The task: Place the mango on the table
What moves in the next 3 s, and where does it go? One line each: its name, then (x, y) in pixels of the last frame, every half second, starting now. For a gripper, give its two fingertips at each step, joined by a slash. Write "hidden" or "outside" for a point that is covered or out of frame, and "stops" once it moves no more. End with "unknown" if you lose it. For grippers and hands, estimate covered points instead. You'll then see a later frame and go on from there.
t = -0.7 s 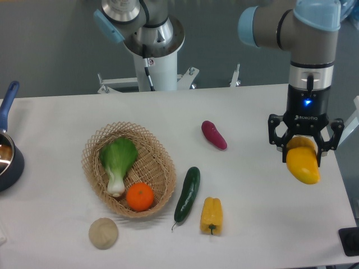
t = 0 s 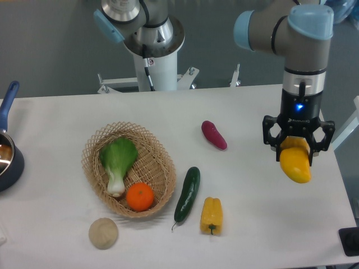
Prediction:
yellow mango: (295, 160) (273, 166) (256, 176) (252, 193) (251, 207) (247, 217) (246, 219)
black two-finger gripper: (278, 160)/(310, 165) (260, 162)/(287, 169) (244, 171)/(268, 178) (240, 187)/(264, 193) (238, 202)/(262, 205) (233, 214)/(258, 214) (232, 215)/(257, 216)

